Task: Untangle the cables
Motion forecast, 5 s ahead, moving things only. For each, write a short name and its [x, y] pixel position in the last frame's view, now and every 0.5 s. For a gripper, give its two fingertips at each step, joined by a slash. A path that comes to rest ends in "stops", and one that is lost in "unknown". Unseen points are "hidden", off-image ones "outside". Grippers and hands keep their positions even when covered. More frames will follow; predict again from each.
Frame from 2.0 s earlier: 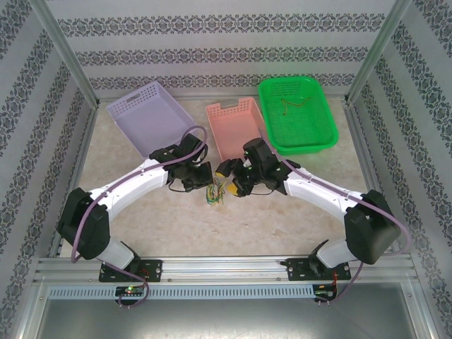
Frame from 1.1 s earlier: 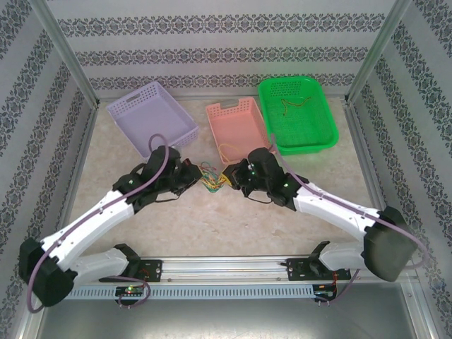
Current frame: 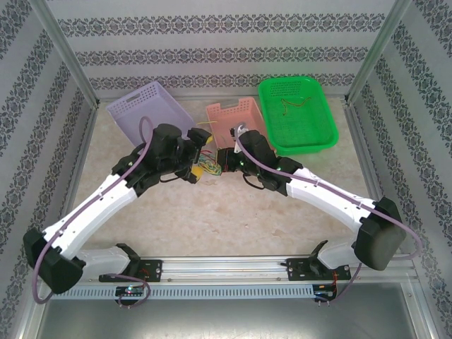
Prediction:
multicolored cable bundle: [210, 163] [213, 165] [216, 166] [218, 165] [220, 172] [219, 180] [219, 180] [217, 181] [213, 183] [219, 194] [224, 196]
yellow cable: [213, 146] [220, 147] [226, 147] [239, 155] [239, 159] [239, 172] [241, 174] [244, 173] [248, 172] [252, 179] [249, 182]
green cable: [212, 165] [215, 166] [219, 166] [224, 165] [231, 173] [230, 182] [231, 183] [229, 183] [225, 183] [235, 193] [238, 198]
green cable: [208, 163] [208, 162] [209, 161] [205, 158] [213, 165] [212, 171] [212, 172] [210, 173] [206, 177] [213, 197] [216, 199]
robot's left gripper: [203, 167]/[211, 140] [203, 182]/[213, 158] [210, 167]/[210, 165] [211, 162]/[211, 160] [211, 169]/[212, 168] [211, 176]/[212, 176] [211, 175]/[212, 174] [211, 175]/[212, 174] [203, 179]/[204, 178] [177, 196]/[179, 194] [201, 198]/[212, 184]
robot's right gripper: [219, 155]/[220, 155] [217, 154]/[219, 154] [230, 155]/[230, 156] [237, 160]/[237, 161] [255, 147]/[265, 159] [236, 169]/[249, 175] [245, 180]/[253, 192] [239, 181]/[239, 181] [254, 174]/[255, 175] [259, 183]/[259, 183] [255, 180]/[255, 181]

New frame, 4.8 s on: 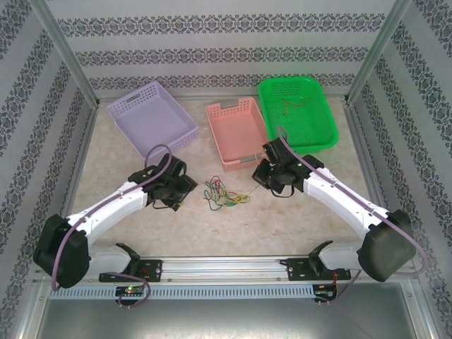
multicolored cable bundle: [224, 196] [225, 198] [210, 202] [196, 203] [190, 201] [191, 198] stops
yellow cable: [249, 182] [249, 182] [274, 167] [303, 143] [319, 117] [296, 117] [273, 117] [255, 121] [242, 121] [236, 123] [237, 131]
green cable: [238, 198] [238, 198] [249, 192] [267, 161] [286, 133] [264, 138] [243, 142] [226, 143] [224, 139] [217, 136] [215, 140]
green cable: [215, 198] [217, 201] [202, 202] [186, 203] [177, 202] [176, 200] stops
robot's left gripper: [183, 201]/[193, 189] [213, 195]/[225, 186] [212, 200]/[212, 200] [185, 200]/[185, 199] [180, 200]/[181, 200] [186, 174]/[201, 158] [210, 147]/[217, 123] [233, 147]/[235, 127] [222, 133]/[223, 133] [210, 127]/[210, 127] [209, 134]/[209, 133]
robot's right gripper: [257, 180]/[258, 180] [254, 182]/[255, 182] [270, 174]/[271, 175] [312, 141]/[312, 142] [331, 99]/[332, 100] [314, 99]/[315, 99] [281, 111]/[282, 111] [254, 115]/[254, 116] [252, 121]/[260, 127] [266, 135]/[278, 134] [256, 134]/[271, 123]

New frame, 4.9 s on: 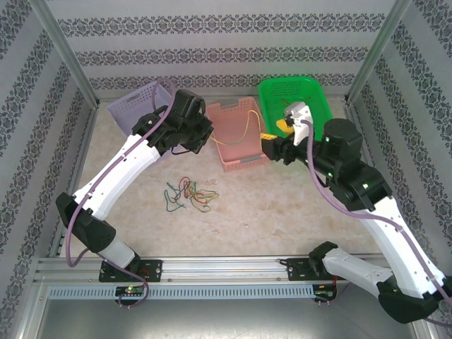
yellow cable: [239, 131] [229, 132] [210, 139] [186, 128] [174, 112] [170, 108] [171, 113] [180, 131] [185, 143] stops
green cable: [217, 141] [208, 136] [193, 121] [170, 106] [161, 106] [164, 106] [170, 113] [179, 134] [183, 147] stops
purple plastic basket: [153, 123] [153, 123] [153, 123] [153, 123] [153, 123] [153, 123] [153, 123] [160, 128] [171, 137] [172, 139] [173, 142]
robot's left gripper: [209, 133]/[209, 133] [209, 134]/[209, 134] [180, 98]/[181, 98] [174, 96]/[174, 95] [149, 95]/[149, 95] [163, 104]/[163, 103] [167, 105]/[167, 104] [190, 137]/[190, 136] [191, 164]/[191, 163] [181, 145]/[181, 145] [184, 149]/[185, 149]
robot's right gripper: [261, 135]/[277, 124] [254, 128]/[255, 127] [236, 179]/[237, 178] [226, 186]/[233, 179] [249, 145]/[263, 143] [239, 140]/[252, 139] [216, 133]/[227, 134] [219, 133]/[231, 134] [222, 138]/[234, 139] [222, 150]/[234, 150] [198, 140]/[210, 139]

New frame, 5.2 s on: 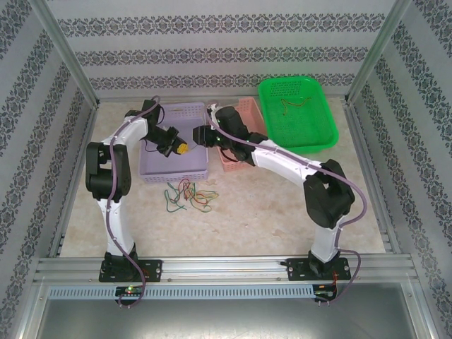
robot's left gripper: [186, 150]/[187, 150] [177, 151]/[187, 139] [174, 136]/[182, 127] [181, 132]/[189, 125] [186, 132]/[186, 132] [189, 129]/[190, 129] [184, 132]/[194, 125] [169, 131]/[178, 123] [187, 131]/[193, 128] [194, 131]/[201, 131] [197, 133]/[203, 133]
robot's right gripper: [195, 133]/[203, 132] [191, 128]/[192, 128] [191, 143]/[191, 143] [189, 147]/[189, 147] [191, 151]/[197, 152] [211, 136]/[222, 135] [230, 145]/[243, 144] [236, 146]/[247, 146] [241, 159]/[252, 158] [249, 159]/[261, 158] [251, 160]/[262, 160]

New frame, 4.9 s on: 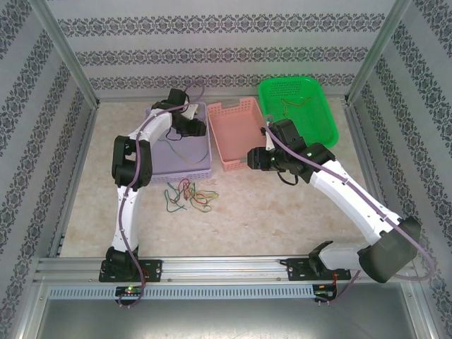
multicolored cable bundle: [192, 196] [192, 196] [192, 196] [192, 196] [192, 196] [192, 196] [192, 196] [192, 196] [224, 200] [245, 201] [249, 201]
green cable: [175, 197] [175, 197] [175, 197] [175, 197] [175, 197] [175, 197] [175, 197] [175, 197] [196, 202] [213, 203] [217, 203]
robot's left gripper: [197, 134]/[204, 134] [200, 130]/[202, 130] [197, 131]/[197, 130] [192, 132]/[199, 129] [176, 125]/[185, 119] [162, 198]/[170, 189] [164, 208]/[170, 200] [164, 206]/[170, 198] [182, 206]/[191, 198] [195, 195]/[206, 188] [213, 194]/[223, 190]
robot's right gripper: [251, 159]/[262, 159] [250, 161]/[261, 161] [249, 161]/[260, 161] [249, 161]/[259, 161] [249, 162]/[259, 161] [221, 201]/[228, 194] [197, 206]/[209, 195] [192, 191]/[195, 190] [230, 188]/[230, 187] [261, 184]/[261, 184] [262, 188]/[262, 188]

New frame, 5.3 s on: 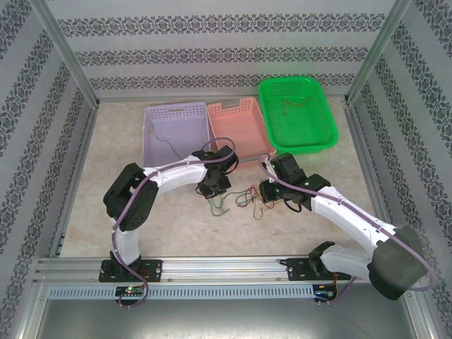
multicolored cable bundle: [251, 201] [252, 202] [261, 196] [267, 192] stops
green cable: [220, 203] [224, 199] [220, 186] [224, 164] [232, 151] [235, 151] [238, 151] [239, 148] [238, 145] [236, 141] [246, 148]
robot's left gripper: [217, 194]/[219, 193] [224, 189]/[225, 189] [223, 177]/[223, 177] [214, 147]/[214, 147] [231, 145]/[231, 145] [235, 144]/[235, 144] [238, 145]/[238, 145] [238, 124]/[238, 123] [223, 104]/[223, 104] [227, 110]/[227, 110] [246, 130]/[246, 129]
robot's right gripper: [262, 190]/[263, 189] [246, 199]/[261, 199] [261, 195]/[261, 195] [265, 175]/[277, 176] [249, 159]/[256, 166] [239, 168]/[243, 176] [239, 168]/[240, 170] [247, 180]/[247, 180] [252, 184]/[252, 184] [260, 166]/[268, 171] [252, 125]/[255, 139]

